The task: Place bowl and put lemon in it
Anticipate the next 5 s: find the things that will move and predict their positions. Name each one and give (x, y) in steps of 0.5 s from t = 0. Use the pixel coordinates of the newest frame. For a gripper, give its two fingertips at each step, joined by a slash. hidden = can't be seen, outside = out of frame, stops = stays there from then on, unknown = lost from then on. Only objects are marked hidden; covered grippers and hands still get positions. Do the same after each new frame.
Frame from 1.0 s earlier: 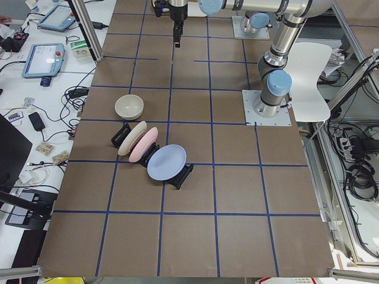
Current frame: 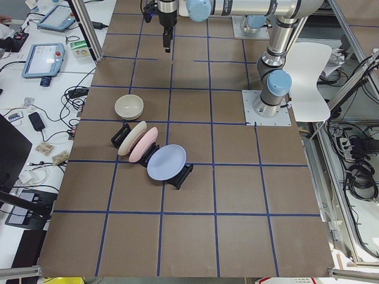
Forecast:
cream bowl: (129, 107) (129, 107) (129, 107) (129, 107) (129, 107) (129, 107) (131, 106) (133, 101) (137, 90) (145, 79) (154, 68)
left gripper: (168, 53)/(168, 49) (151, 79)/(151, 74) (134, 105)/(135, 99) (126, 118)/(127, 112) (127, 119)/(128, 114) (129, 120)/(129, 116) (129, 117)/(129, 114) (130, 112)/(130, 109) (133, 100)/(134, 97) (142, 89)/(142, 86) (152, 78)/(153, 75)

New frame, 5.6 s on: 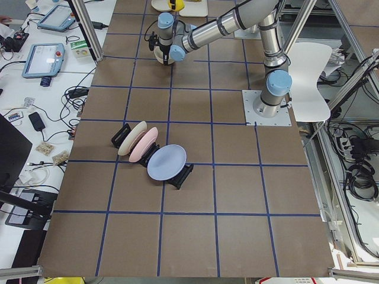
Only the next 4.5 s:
yellow lemon: (176, 5) (175, 19) (174, 33) (170, 44) (167, 54) stops
left gripper: (165, 64)/(166, 62) (164, 60)/(164, 56) (163, 55)/(163, 51) (170, 52)/(170, 48) (175, 50)/(175, 46) stops
right gripper: (174, 9)/(174, 4) (172, 23)/(173, 18) (171, 38)/(171, 32) (168, 49)/(168, 43) (165, 58)/(166, 52) (166, 59)/(166, 51) outside outside outside outside

